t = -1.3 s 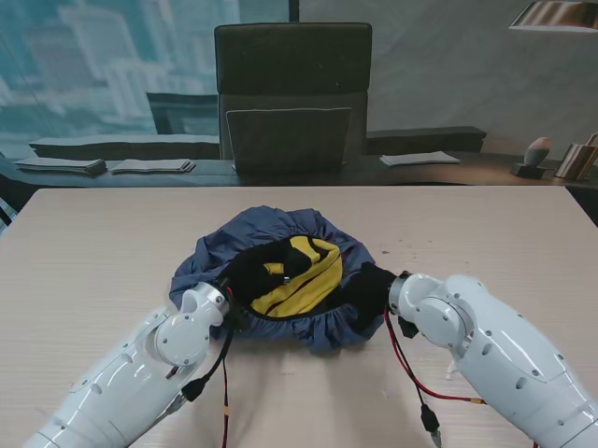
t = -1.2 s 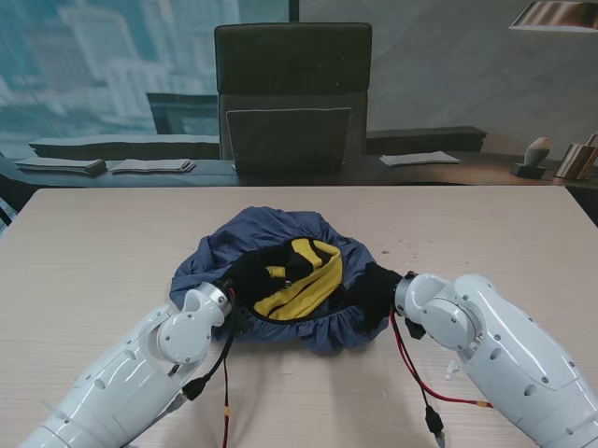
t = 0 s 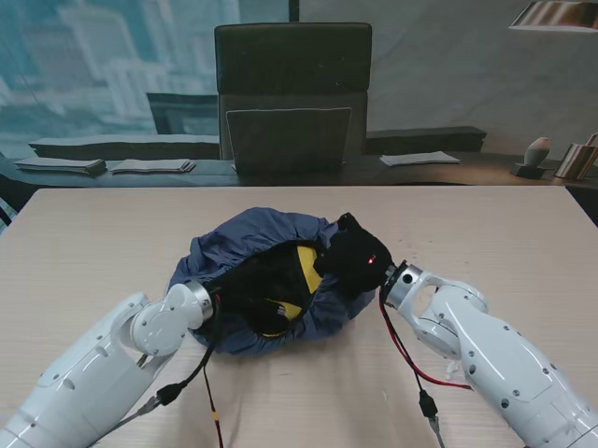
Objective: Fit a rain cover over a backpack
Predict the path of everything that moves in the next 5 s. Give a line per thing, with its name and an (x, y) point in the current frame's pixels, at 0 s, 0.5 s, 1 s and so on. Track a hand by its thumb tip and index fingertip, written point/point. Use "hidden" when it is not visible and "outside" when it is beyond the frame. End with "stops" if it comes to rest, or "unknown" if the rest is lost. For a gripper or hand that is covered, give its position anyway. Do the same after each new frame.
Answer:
blue rain cover: (271, 279) (274, 281) (273, 281) (274, 275) (276, 259) (279, 270) (278, 280) (280, 291) stops
black and yellow backpack: (275, 283) (275, 285) (274, 286) (275, 279) (276, 263) (279, 273) (278, 281) (280, 290) stops
left hand: (281, 309)/(290, 271) (230, 283)/(240, 254) (221, 294)/(224, 265) (209, 263)/(215, 240) (197, 224)/(202, 205) (204, 240)/(210, 223) (217, 258)/(220, 223) (235, 265)/(234, 210) (265, 270)/(264, 227) (266, 273)/(265, 231) (266, 274)/(264, 232)
right hand: (318, 270)/(320, 255) (324, 271)/(329, 260) (324, 272)/(330, 261) (335, 257)/(334, 247) (354, 223)/(350, 210) (350, 239)/(344, 226) (339, 266)/(332, 229) (340, 283)/(329, 230) (330, 258)/(330, 225) (333, 259)/(332, 229) (335, 260)/(333, 231)

